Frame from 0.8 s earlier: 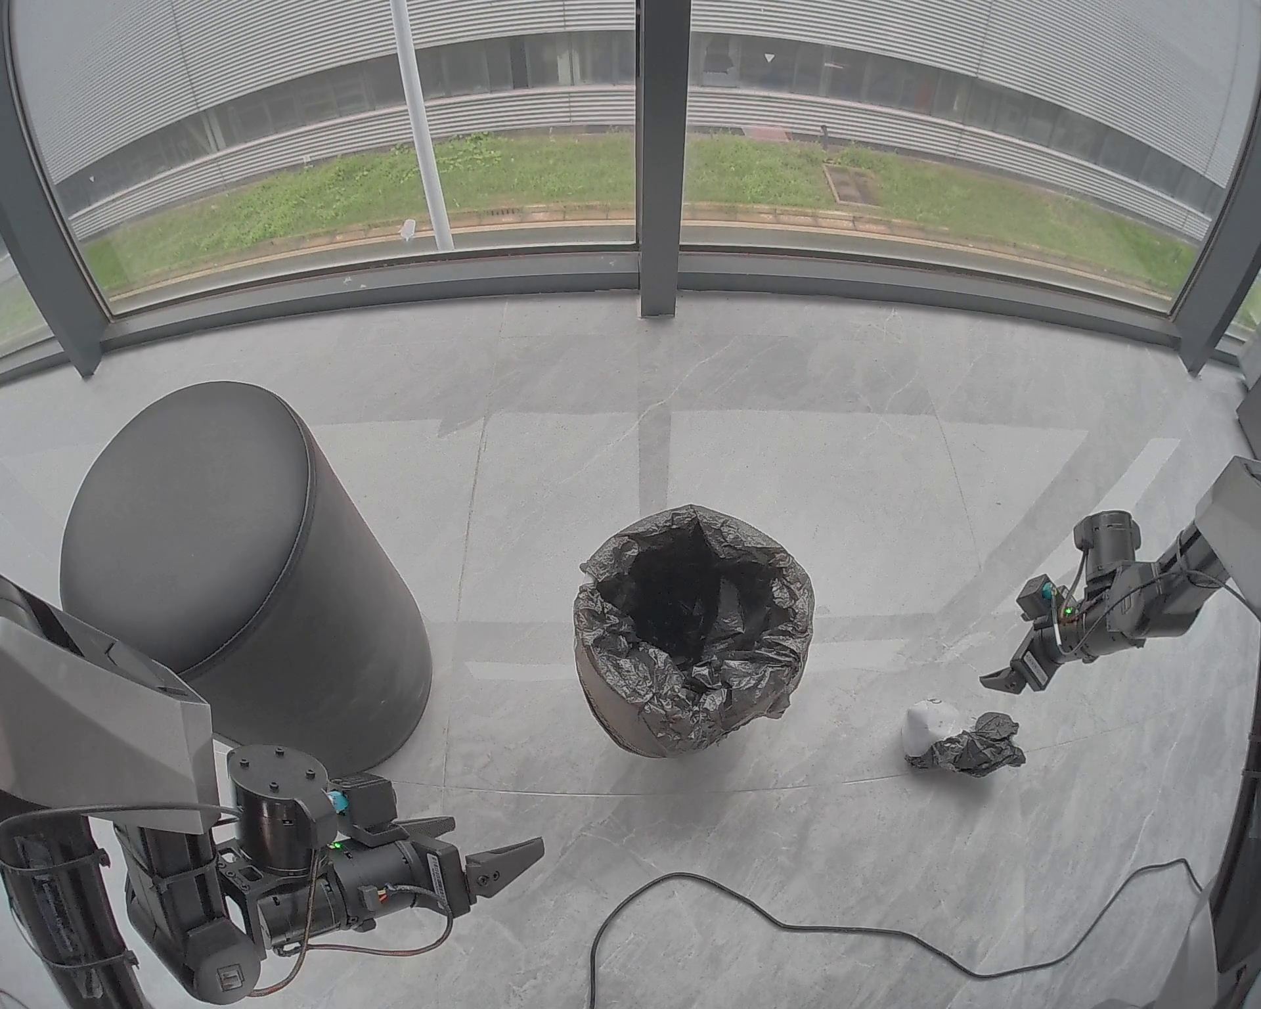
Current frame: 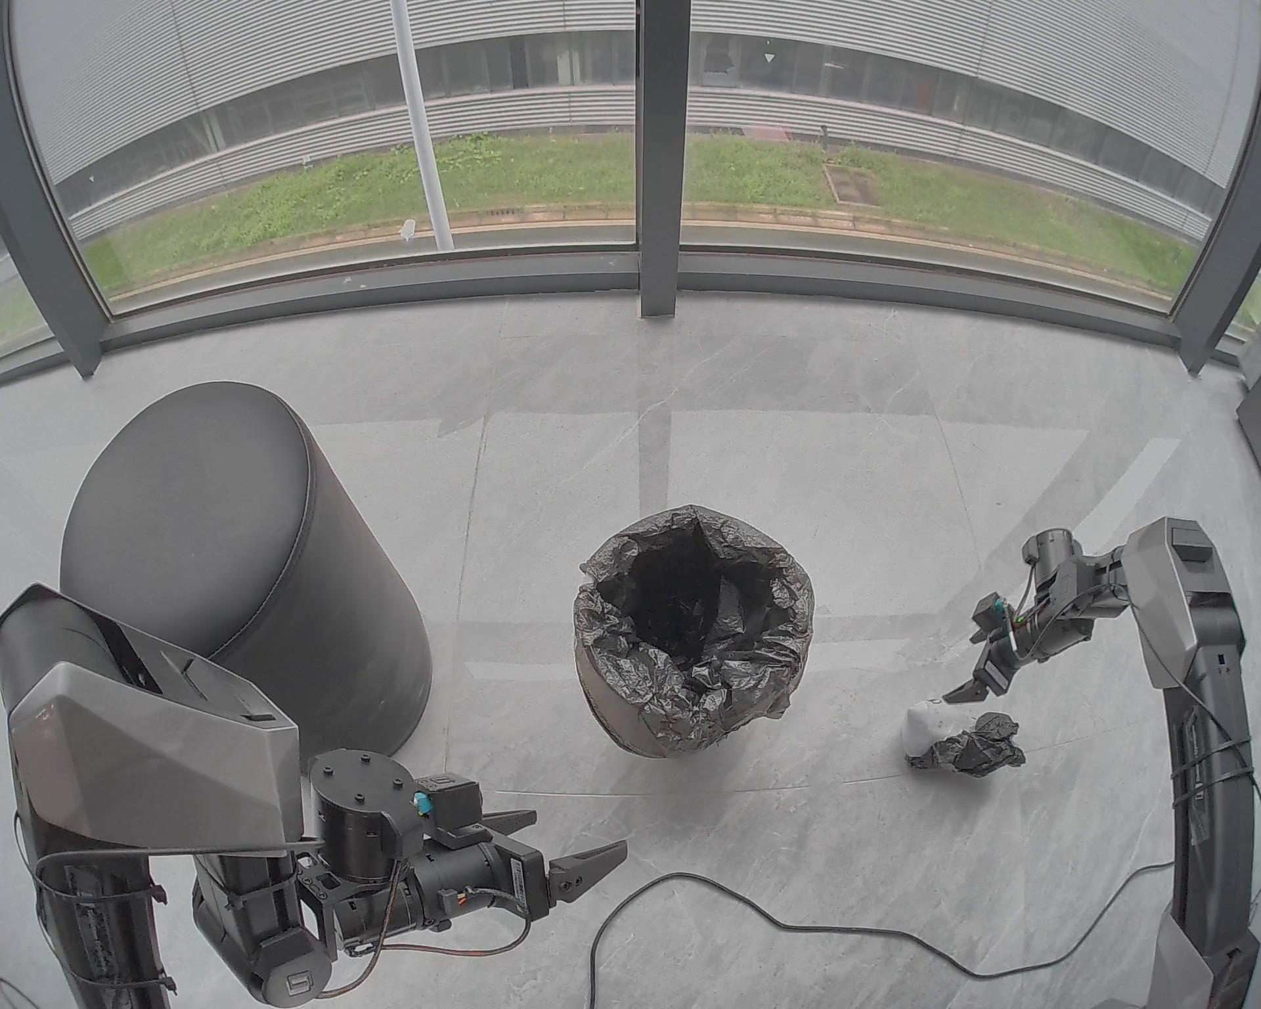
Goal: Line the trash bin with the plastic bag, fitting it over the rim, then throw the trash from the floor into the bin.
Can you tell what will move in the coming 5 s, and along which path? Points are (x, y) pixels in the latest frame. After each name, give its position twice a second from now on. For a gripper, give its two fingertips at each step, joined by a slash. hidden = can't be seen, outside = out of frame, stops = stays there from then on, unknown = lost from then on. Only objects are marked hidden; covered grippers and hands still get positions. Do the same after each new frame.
crumpled black and white plastic trash: (962, 739) (958, 753) (954, 767) (959, 748) (997, 598) (833, 531) (754, 552) (709, 588) (691, 622) (690, 653) (690, 684)
robot's left gripper: (537, 819)/(622, 850) (540, 827)/(625, 858) (541, 828)/(626, 858) (541, 830)/(627, 860) (545, 834)/(632, 865) (546, 821)/(635, 855) (506, 793)/(600, 837) (484, 780)/(577, 824) (471, 786)/(563, 832) (450, 761)/(543, 810) (438, 741)/(531, 801)
robot's right gripper: (949, 697)/(974, 644) (914, 806)/(928, 753) (911, 784)/(926, 754) (931, 749)/(935, 746) (986, 569)/(990, 566) (785, 490)/(791, 486) (682, 548)/(687, 543) (688, 562)/(694, 554) (659, 577)/(705, 514) (728, 518)/(777, 461) (1036, 548)/(1061, 510)

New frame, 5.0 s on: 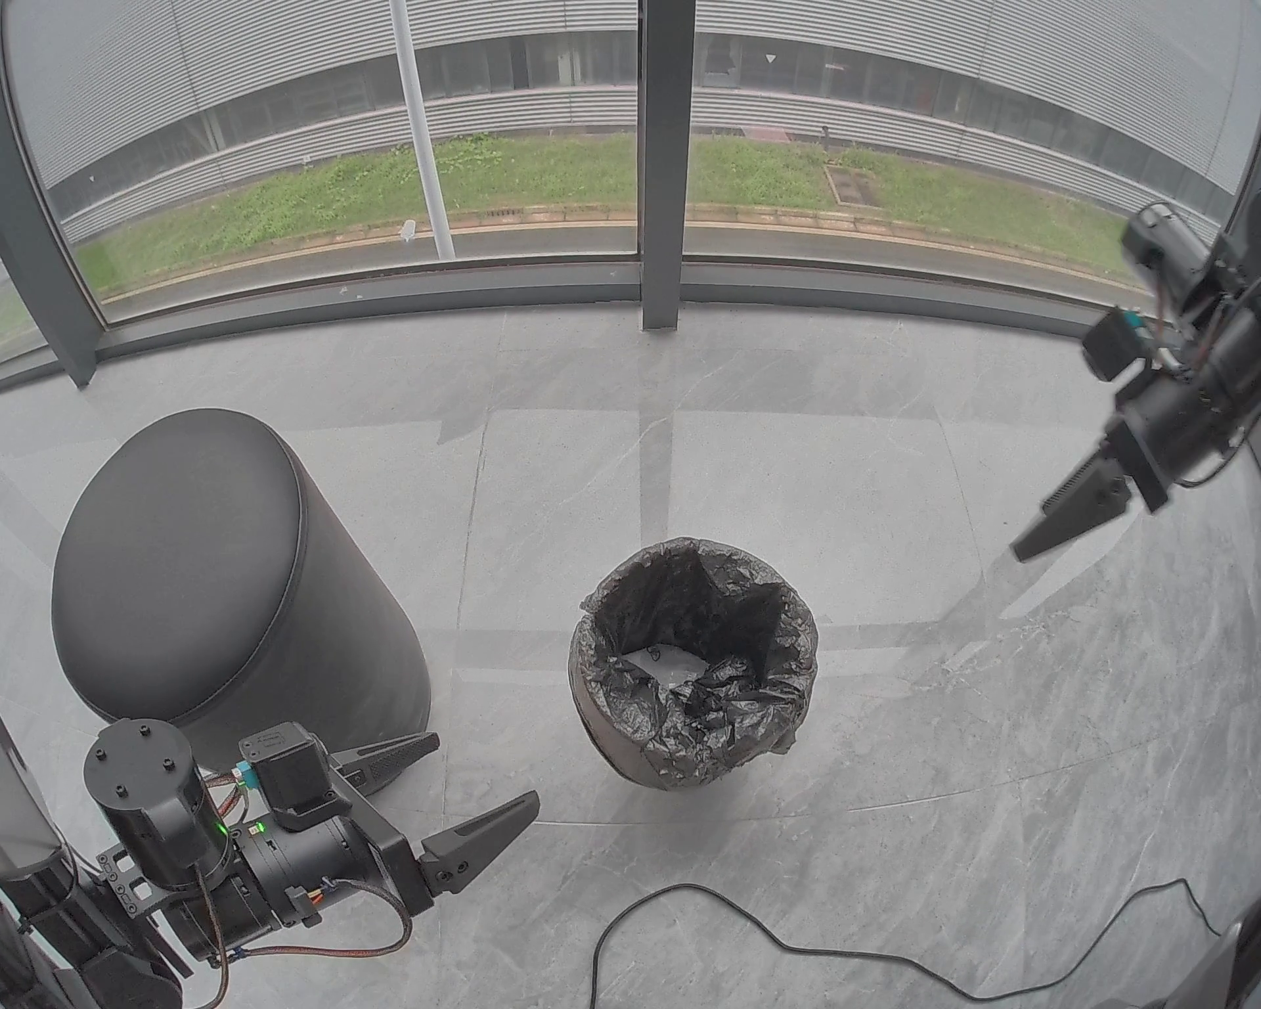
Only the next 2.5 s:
crumpled black and white plastic trash: (690, 684) (694, 725) (696, 741) stops
robot's left gripper: (438, 741)/(531, 801) (369, 657)/(461, 717) (190, 588)/(271, 634) (77, 740)/(157, 794) (66, 853)/(154, 895) (51, 857)/(138, 895)
robot's right gripper: (1036, 548)/(1061, 510) outside outside outside (1178, 843)/(1249, 780) (1192, 832)/outside

